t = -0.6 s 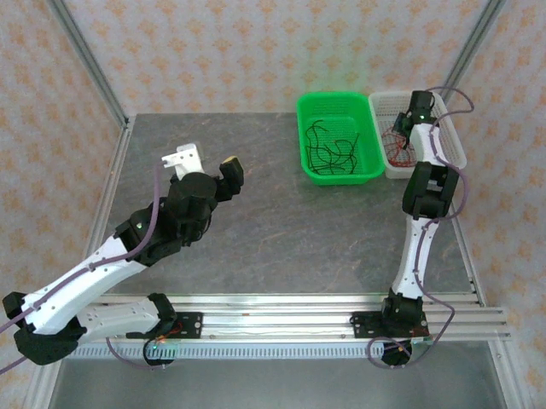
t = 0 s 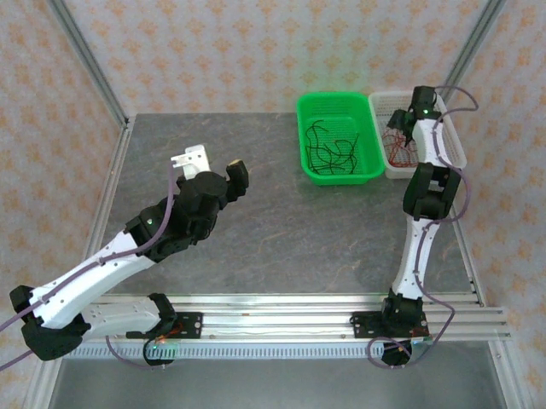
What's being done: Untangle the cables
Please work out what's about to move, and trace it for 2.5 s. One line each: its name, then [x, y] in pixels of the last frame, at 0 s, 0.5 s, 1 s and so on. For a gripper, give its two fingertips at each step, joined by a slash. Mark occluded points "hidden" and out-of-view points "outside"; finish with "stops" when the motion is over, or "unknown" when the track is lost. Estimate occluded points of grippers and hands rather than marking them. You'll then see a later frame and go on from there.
robot's left gripper: [202, 170]/[236, 162] [191, 181]/[224, 171] [160, 188]/[190, 173] [129, 224]/[157, 207] [148, 186]/[178, 178] [153, 189]/[183, 183]
robot's right gripper: [396, 124]/[415, 134] [420, 85]/[448, 100] [402, 124]/[434, 135] [379, 193]/[408, 202] [366, 187]/[394, 192] [367, 187]/[395, 191]

